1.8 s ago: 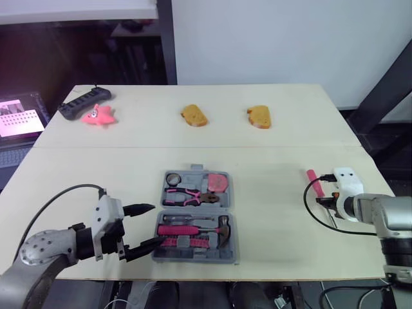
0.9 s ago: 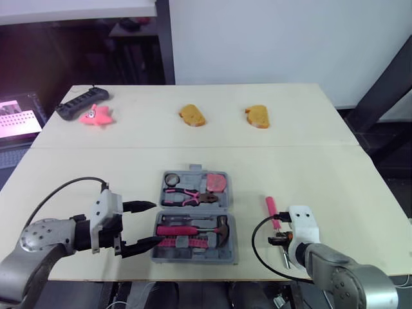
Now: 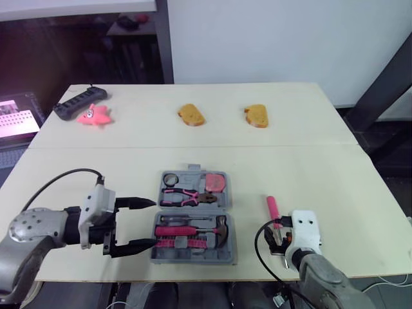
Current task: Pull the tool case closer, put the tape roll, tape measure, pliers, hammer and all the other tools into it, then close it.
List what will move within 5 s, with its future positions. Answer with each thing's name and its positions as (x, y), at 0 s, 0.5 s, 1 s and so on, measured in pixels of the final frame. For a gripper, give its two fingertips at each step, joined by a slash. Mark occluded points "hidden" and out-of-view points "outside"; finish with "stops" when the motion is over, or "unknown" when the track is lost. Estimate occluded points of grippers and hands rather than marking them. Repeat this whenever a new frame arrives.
pink-handled screwdriver: (277, 227) (277, 227) (276, 227) (238, 214) (212, 246) (192, 249) (184, 254) stops
left gripper: (157, 203)/(158, 241) (158, 202)/(161, 239) (158, 202)/(161, 239) (150, 200)/(154, 233) (135, 220)/(135, 257) (128, 230)/(125, 271) (127, 233)/(124, 274) stops
right gripper: (265, 227)/(293, 225) (265, 223)/(290, 223) (270, 223)/(280, 222) (233, 215)/(237, 208) (201, 247)/(202, 241) (181, 251)/(182, 244) (171, 256)/(171, 249) (170, 258)/(171, 250) (170, 260)/(172, 240) (174, 256)/(176, 244) (179, 256)/(179, 252)

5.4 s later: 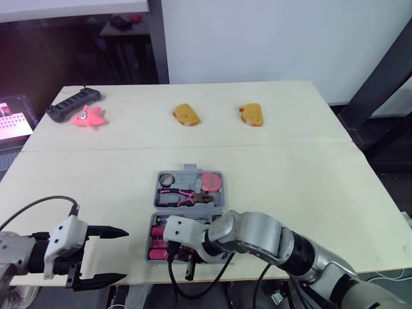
pink-handled screwdriver: (183, 254) (184, 254) (184, 255) (184, 255) (185, 261) (183, 272) stops
grey tool case: (189, 218) (190, 218) (190, 218) (190, 218) (190, 223) (188, 232) (188, 234) (189, 233) stops
left gripper: (129, 234)/(127, 276) (128, 226)/(130, 262) (140, 214)/(142, 228) (155, 209)/(156, 211) (158, 215)/(159, 216) (156, 224)/(157, 226) (157, 225)/(158, 227) (157, 224)/(158, 226) (156, 223)/(157, 225) (151, 226)/(152, 228) (157, 242)/(157, 245)
right gripper: (178, 256)/(178, 252) (185, 226)/(186, 222) (217, 214)/(218, 211) (227, 212)/(229, 210) (220, 214)/(221, 211) (219, 222)/(220, 220) (220, 224)/(221, 221) (222, 224)/(223, 221) (224, 224)/(226, 221) (229, 221)/(230, 219) (232, 213)/(233, 211)

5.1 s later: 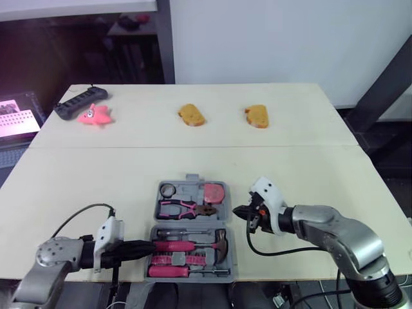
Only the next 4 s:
grey tool case: (191, 231) (192, 231) (191, 232) (187, 231) (187, 232) (187, 231) (185, 228) (183, 229) (184, 249)
left gripper: (158, 245)/(158, 248) (168, 254)/(169, 257) (169, 252)/(170, 256) (167, 252)/(168, 256) (167, 252)/(168, 255) (167, 251)/(168, 254) (166, 251)/(167, 254) (160, 241)/(161, 244) (116, 238)/(117, 241)
right gripper: (232, 211)/(233, 209) (232, 209)/(232, 207) (218, 204)/(218, 201) (209, 189)/(208, 184) (214, 187)/(213, 182) (210, 201)/(204, 196) (208, 193)/(203, 188) (207, 196)/(202, 192) (226, 270)/(222, 236)

